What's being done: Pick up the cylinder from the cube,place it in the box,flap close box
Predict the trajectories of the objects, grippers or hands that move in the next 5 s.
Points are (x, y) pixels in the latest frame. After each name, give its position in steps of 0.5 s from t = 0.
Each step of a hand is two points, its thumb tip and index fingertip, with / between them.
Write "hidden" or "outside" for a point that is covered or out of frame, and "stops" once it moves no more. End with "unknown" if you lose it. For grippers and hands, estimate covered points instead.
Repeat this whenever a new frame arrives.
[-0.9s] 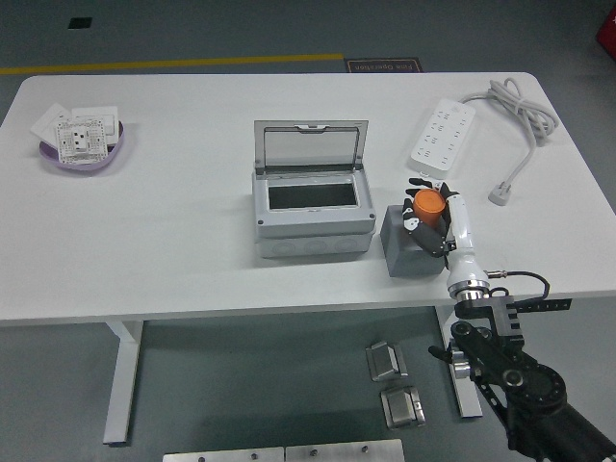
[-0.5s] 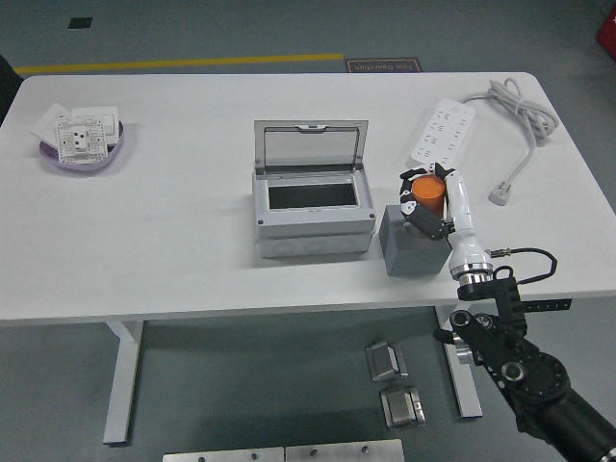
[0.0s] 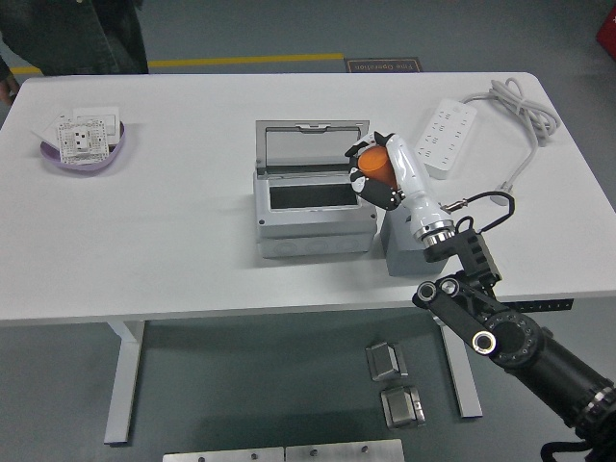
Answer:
orange cylinder: (378, 168) (321, 177) (319, 183) (318, 187) (320, 191) (321, 195) (324, 203) (317, 203) stops
transparent box flap: (311, 145) (311, 145) (311, 145) (311, 145) (311, 145) (311, 145) (311, 145) (311, 145) (312, 150) (313, 169) (313, 169)
white and black robot hand: (353, 170)/(346, 155) (295, 180)/(287, 167) (294, 188)/(286, 176) (295, 194)/(286, 182) (291, 199)/(284, 169) (269, 203)/(270, 143) (269, 158)/(274, 94) (274, 123)/(295, 65) (281, 167)/(292, 120) (298, 197)/(310, 151) (289, 205)/(298, 153)
human hand on the right: outside (362, 3)/(364, 9) (331, 6)/(336, 13) (309, 39)/(314, 51) (307, 104)/(313, 122) (313, 135)/(319, 152) (305, 132)/(307, 154) (305, 130)/(306, 158) stops
human hand on the left: (17, 92)/(11, 105) (183, 77)/(173, 87) (204, 38)/(200, 46) (213, 15)/(212, 22) (213, 13)/(214, 19) (212, 14)/(216, 23) (209, 26)/(212, 37) (209, 26)/(212, 37) (212, 24)/(215, 36) (215, 17)/(218, 30) (212, 12)/(216, 22)

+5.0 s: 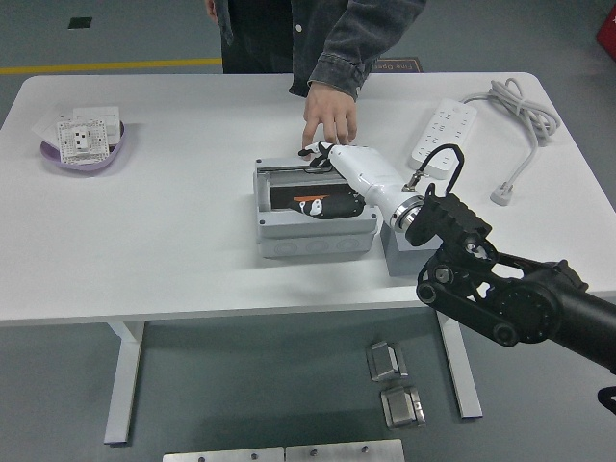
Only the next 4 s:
transparent box flap: (313, 169) (314, 182) (315, 187) stops
white and black robot hand: (289, 205)/(298, 153) (312, 204)/(324, 154) (380, 181)/(400, 136) (507, 141)/(530, 116) (562, 128)/(588, 111) (563, 132)/(590, 115) (559, 135)/(587, 118) (561, 137)/(590, 120) (543, 133)/(571, 115)
human hand on the right: (305, 125)/(306, 157) (302, 131)/(313, 153) (199, 100)/(213, 104) outside outside outside outside outside outside

